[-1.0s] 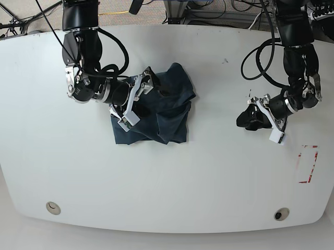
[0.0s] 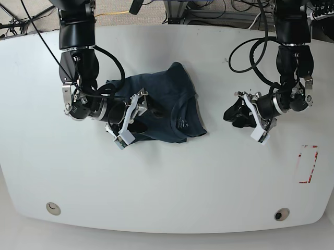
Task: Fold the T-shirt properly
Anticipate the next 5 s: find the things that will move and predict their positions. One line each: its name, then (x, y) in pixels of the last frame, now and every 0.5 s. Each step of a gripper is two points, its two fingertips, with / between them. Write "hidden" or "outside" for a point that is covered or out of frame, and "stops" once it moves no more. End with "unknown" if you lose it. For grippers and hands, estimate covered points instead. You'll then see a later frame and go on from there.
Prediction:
dark blue T-shirt: (154, 106) (154, 106) (154, 106) (155, 106) (155, 104) (172, 110) (181, 115) (182, 116) (180, 116) (183, 112) (188, 113)
robot's left gripper: (236, 128)/(229, 124) (194, 126)/(187, 118) (160, 109)/(156, 102) (163, 105)/(159, 98) (181, 110)/(177, 104) (201, 131)/(197, 125) (191, 144)/(188, 138) (174, 107)/(170, 100) (186, 96)/(183, 90) (202, 98)/(199, 91) (214, 122)/(209, 115)
robot's right gripper: (168, 119)/(150, 133) (133, 129)/(129, 132) (123, 147)/(119, 149) (127, 137)/(123, 138) (115, 117)/(111, 119) (137, 91)/(133, 93) (133, 102)/(128, 104) (149, 109)/(145, 111) (140, 104)/(137, 105) (149, 87)/(146, 89) (146, 88)/(142, 91)

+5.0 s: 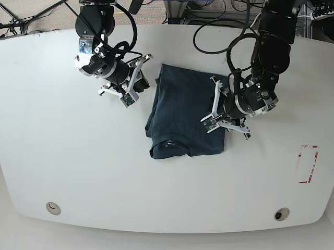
dark blue T-shirt: (188, 113) (188, 113) (184, 110) (231, 119) (292, 109) (321, 97) (324, 92) stops
robot's left gripper: (214, 122)/(209, 115) (196, 147)/(177, 137) (193, 130)/(175, 123) (232, 134)/(216, 126) (306, 123)/(291, 116) (333, 115)/(320, 106) (329, 139)/(315, 129) (286, 123)/(268, 114) (254, 56)/(235, 48) (236, 2)/outside outside
robot's right gripper: (146, 88)/(142, 91) (128, 96)/(124, 99) (118, 98)/(113, 100) (113, 99)/(109, 100) (113, 99)/(109, 100) (112, 101)/(108, 103) (110, 107)/(105, 109) (104, 82)/(99, 83) (103, 34)/(99, 35) outside outside

